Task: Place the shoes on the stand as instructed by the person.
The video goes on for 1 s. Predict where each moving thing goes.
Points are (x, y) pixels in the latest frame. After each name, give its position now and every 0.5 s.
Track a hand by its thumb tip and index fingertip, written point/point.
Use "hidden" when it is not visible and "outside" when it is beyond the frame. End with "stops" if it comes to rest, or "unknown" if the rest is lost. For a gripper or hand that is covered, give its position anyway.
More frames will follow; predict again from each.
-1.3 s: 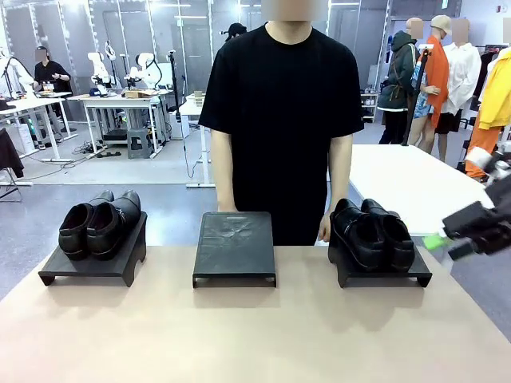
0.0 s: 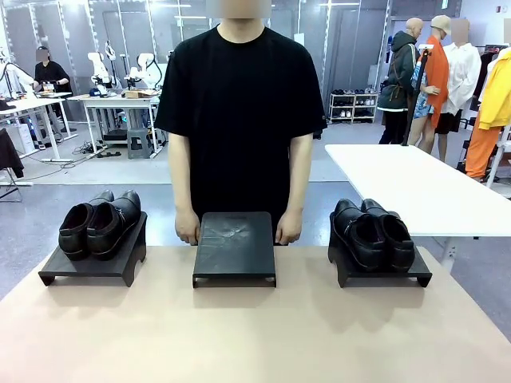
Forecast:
human hand on the left: (197, 239)/(193, 244) (187, 242)/(182, 246) (194, 243)/(189, 247)

